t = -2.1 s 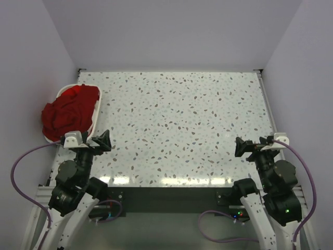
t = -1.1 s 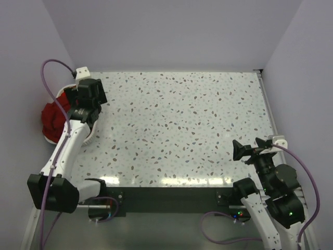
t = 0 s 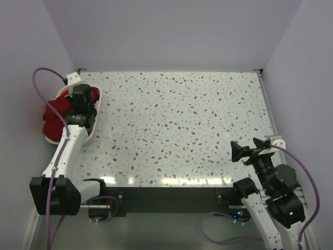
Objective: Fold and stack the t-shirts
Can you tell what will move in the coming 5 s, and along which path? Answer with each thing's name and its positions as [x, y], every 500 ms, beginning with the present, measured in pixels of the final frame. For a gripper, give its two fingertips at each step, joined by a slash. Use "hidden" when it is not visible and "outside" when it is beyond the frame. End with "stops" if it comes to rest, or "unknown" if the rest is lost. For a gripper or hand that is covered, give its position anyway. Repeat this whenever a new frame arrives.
dark red t-shirt: [69, 113] [129, 100] [211, 124] [217, 133] [217, 133] [217, 133] [217, 132] [204, 136] [178, 144] stops
robot's left gripper: [79, 102]/[79, 102] [136, 52]/[136, 52] [129, 91]/[148, 97] [125, 125]/[143, 130] [124, 124]/[142, 130] [124, 125]/[141, 130] [124, 125]/[142, 131] [123, 125]/[141, 131] [118, 126]/[136, 130] [120, 128]/[138, 132] [120, 148]/[138, 147]
robot's right gripper: [232, 140]/[252, 137] [229, 140]/[250, 136] [227, 134]/[248, 130] [213, 131]/[232, 130] [202, 127]/[218, 126] [199, 140]/[211, 139] [202, 145]/[204, 144] [165, 140]/[165, 140] [143, 135]/[151, 132] [186, 136]/[198, 134] [190, 142]/[202, 138]

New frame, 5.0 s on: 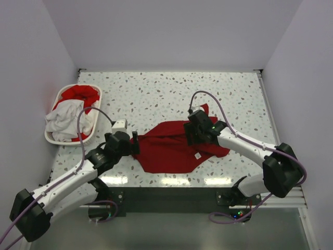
dark red t-shirt: [177, 144] [177, 144] [176, 145] [174, 149] [173, 149] [173, 149] [174, 147] [179, 144] [180, 146] [180, 151] [180, 153]
robot's left gripper: [120, 145]/[138, 144] [126, 153]/[132, 152] [124, 128]/[124, 128] [125, 103]/[133, 104] [120, 101]/[139, 102] [129, 131]/[146, 133] [132, 144]/[145, 145] [131, 146]/[145, 146] [131, 143]/[145, 144] [130, 146]/[144, 146] [119, 128]/[131, 127]
robot's right gripper: [189, 141]/[202, 138] [191, 144]/[203, 140] [195, 155]/[195, 155] [180, 164]/[185, 161] [192, 159]/[202, 155] [198, 160]/[208, 156] [207, 146]/[207, 146] [207, 101]/[219, 100] [200, 138]/[211, 138] [199, 160]/[211, 162] [196, 141]/[209, 142]

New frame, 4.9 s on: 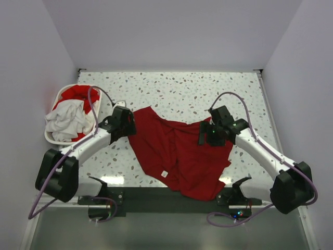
dark red t-shirt: [180, 153] [180, 153] [180, 153] [180, 153] [180, 153] [180, 153] [180, 153] [180, 152] [179, 150] [168, 75] [153, 74]
robot's left gripper: [119, 132]/[133, 130] [117, 121]/[126, 119] [117, 120]/[127, 119] [119, 118]/[125, 118] [123, 118]/[123, 118] [122, 119]/[122, 119] [122, 118]/[122, 118] [122, 118]/[122, 118] [121, 110]/[121, 110] [97, 37]/[97, 37] [33, 35]/[33, 35]
robot's right gripper: [198, 144]/[210, 145] [197, 142]/[209, 142] [197, 143]/[209, 142] [196, 142]/[208, 141] [200, 123]/[213, 123] [218, 111]/[226, 113] [218, 114]/[227, 113] [217, 116]/[223, 115] [217, 112]/[217, 112] [241, 48]/[241, 48] [276, 62]/[276, 62]

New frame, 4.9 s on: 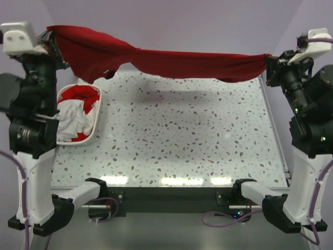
dark red t-shirt: [153, 59] [151, 115] [164, 125] [174, 133] [174, 131] [174, 132] [175, 138] [175, 142] [175, 138] [174, 133] [174, 130]
robot's left gripper: [50, 30]/[50, 30] [33, 31]/[33, 31] [120, 65]/[120, 65] [133, 82]/[133, 82] [131, 78]/[131, 79] [126, 80]/[126, 80] [123, 95]/[124, 95] [122, 110]/[122, 110] [122, 98]/[122, 98] [125, 75]/[125, 75] [127, 69]/[127, 69]
robot's right gripper: [269, 56]/[269, 56] [282, 68]/[282, 68] [236, 93]/[236, 93] [228, 101]/[228, 101] [231, 94]/[231, 94] [235, 93]/[235, 93] [237, 101]/[237, 101] [238, 107]/[238, 107] [237, 105]/[237, 105] [233, 96]/[233, 96] [233, 95]/[233, 95]

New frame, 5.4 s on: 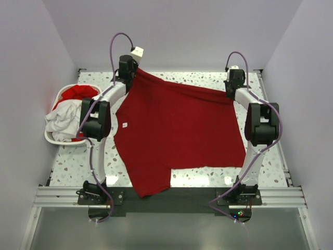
dark red t-shirt: [173, 129] [174, 131] [175, 136] [175, 140] stops
robot's left gripper: [129, 66]/[129, 66] [125, 77]/[125, 77] [123, 88]/[123, 88] [123, 105]/[123, 105] [123, 112]/[123, 112] [124, 119]/[126, 119] [115, 122]/[129, 124] [111, 121]/[128, 121] stops
robot's right gripper: [233, 94]/[233, 94] [234, 96]/[234, 96] [238, 98]/[238, 98] [237, 106]/[237, 106] [234, 110]/[240, 110] [231, 106]/[240, 107] [201, 115]/[208, 116] [160, 110]/[167, 109] [148, 112]/[153, 111] [150, 117]/[150, 117] [153, 120]/[155, 119]

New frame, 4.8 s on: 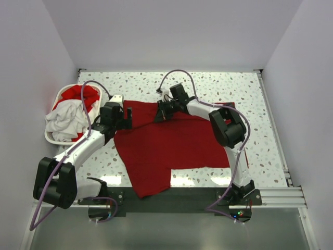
dark red t-shirt: [176, 141] [176, 141] [176, 141] [176, 141] [176, 141] [176, 141] [176, 141] [176, 140] [177, 132] [179, 129] [179, 129]
robot's left gripper: [111, 121]/[129, 122] [112, 122]/[129, 123] [112, 122]/[129, 123] [112, 123]/[129, 123] [112, 123]/[129, 123] [113, 123]/[130, 123] [123, 108]/[131, 107] [123, 109]/[125, 109] [123, 104]/[127, 103] [115, 94]/[129, 92] [125, 136]/[140, 135]
robot's right gripper: [154, 121]/[154, 121] [148, 110]/[152, 108] [147, 113]/[150, 112] [149, 117]/[149, 117] [156, 127]/[156, 126] [164, 132]/[169, 128] [204, 108]/[213, 109] [220, 109]/[227, 113] [224, 99]/[231, 104] [223, 97]/[234, 102] [201, 130]/[214, 131]

